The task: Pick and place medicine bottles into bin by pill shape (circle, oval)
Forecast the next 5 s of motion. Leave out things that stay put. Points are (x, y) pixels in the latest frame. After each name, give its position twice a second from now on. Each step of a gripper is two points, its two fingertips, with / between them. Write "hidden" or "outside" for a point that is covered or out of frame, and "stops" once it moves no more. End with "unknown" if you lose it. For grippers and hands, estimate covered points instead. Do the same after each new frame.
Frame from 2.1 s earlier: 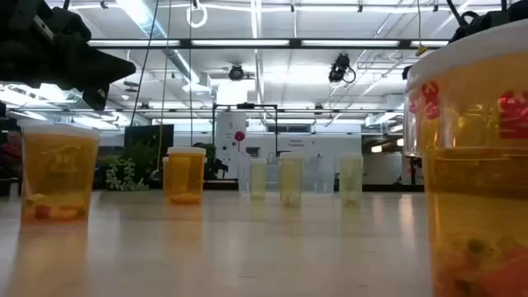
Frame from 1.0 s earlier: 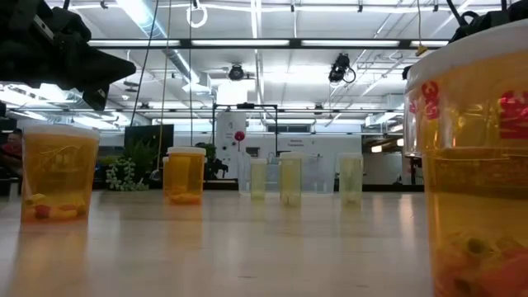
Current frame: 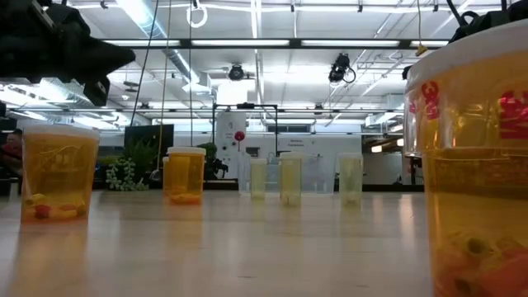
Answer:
amber pill bottle with white cap: (174, 177) (174, 177) (174, 177) (174, 177) (174, 177) (174, 177) (174, 177) (176, 177) (177, 177) (182, 164) (214, 126)
robot's left gripper: (135, 56)/(133, 54) (150, 74)/(150, 74) (156, 126)/(156, 126) (151, 151)/(155, 147) (145, 160)/(153, 157) (152, 166)/(156, 166) (170, 172)/(170, 174) (180, 172)/(181, 174) (184, 171)/(185, 173) (190, 158)/(191, 158) (219, 122)/(222, 121)

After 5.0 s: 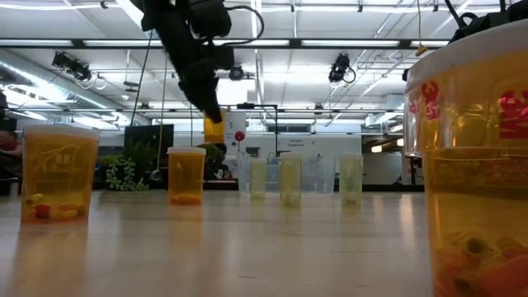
amber pill bottle with white cap: (214, 126) (245, 111) (277, 125) (301, 133) (300, 150) (303, 163) (304, 159) (290, 169) (279, 173) (273, 175) (273, 176)
robot's left gripper: (219, 122)/(222, 121) (250, 110)/(255, 108) (280, 122)/(286, 121) (305, 129)/(311, 129) (303, 148)/(310, 147) (303, 160)/(311, 160) (305, 154)/(312, 153) (288, 163)/(295, 163) (281, 168)/(286, 168) (278, 171)/(284, 171) (276, 172)/(281, 172)

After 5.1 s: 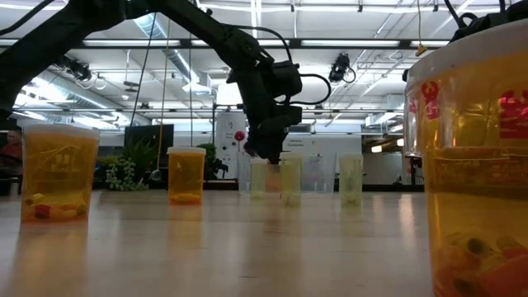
amber bottle with orange pills: (186, 176) (186, 176) (186, 176) (186, 176) (186, 176) (186, 176) (186, 176) (186, 176) (186, 176) (187, 174) (209, 154)
robot's left gripper: (276, 172)/(281, 172) (275, 157)/(281, 156) (276, 135)/(276, 133) (254, 129)/(251, 123) (208, 123)/(201, 117) (168, 137)/(156, 136) (159, 155)/(138, 158) (193, 161)/(177, 165) (199, 162)/(187, 165) (199, 162)/(189, 164) (214, 145)/(208, 145)

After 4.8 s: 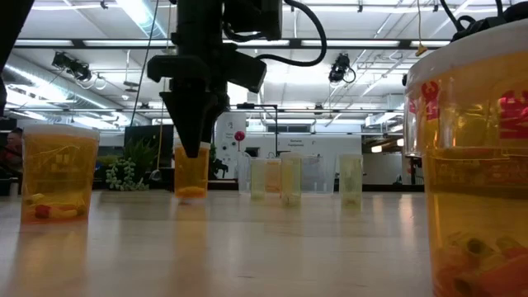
amber bottle with orange pills: (191, 169) (234, 132) (262, 122) (297, 121) (295, 140) (284, 150) (271, 158) (271, 158) (263, 169) (261, 173) (260, 174)
robot's left gripper: (204, 156)/(195, 157) (242, 122)/(240, 119) (265, 113)/(268, 111) (295, 113)/(300, 113) (290, 129)/(295, 130) (284, 136)/(289, 137) (272, 146)/(275, 147) (274, 144)/(277, 146) (268, 155)/(271, 159) (261, 156)/(264, 160) (260, 155)/(264, 160)

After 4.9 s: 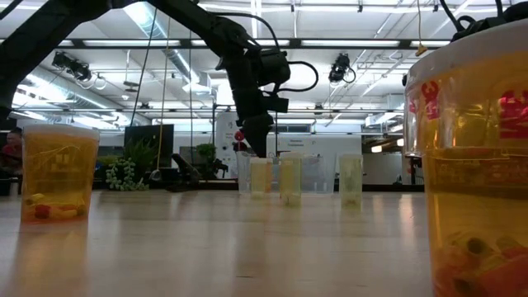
amber bottle with red and yellow capsules: (59, 174) (59, 174) (59, 174) (59, 174) (59, 174) (59, 174) (59, 174) (67, 174) (107, 162) (148, 150) (195, 130)
robot's left gripper: (260, 156)/(264, 160) (265, 133)/(267, 137) (256, 122)/(252, 120) (181, 150)/(163, 152) (85, 131)/(47, 133) (46, 135)/outside (75, 160)/(10, 166) (101, 164)/(56, 170) (105, 164)/(70, 169) (150, 163)/(132, 166) (212, 129)/(203, 127)

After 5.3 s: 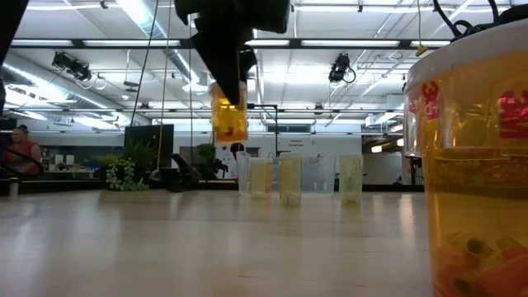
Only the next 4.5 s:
amber bottle with red and yellow capsules: (229, 111) (270, 114) (298, 115) (309, 124) (311, 136) (300, 154) (294, 170) (291, 174) stops
robot's left gripper: (244, 111)/(238, 104) (279, 110)/(278, 106) (301, 106)/(305, 106) (309, 135)/(313, 137) (315, 127)/(320, 128) (301, 154)/(306, 155) (297, 159)/(302, 161) (295, 160)/(300, 162) (302, 143)/(306, 146) (320, 132)/(316, 131)

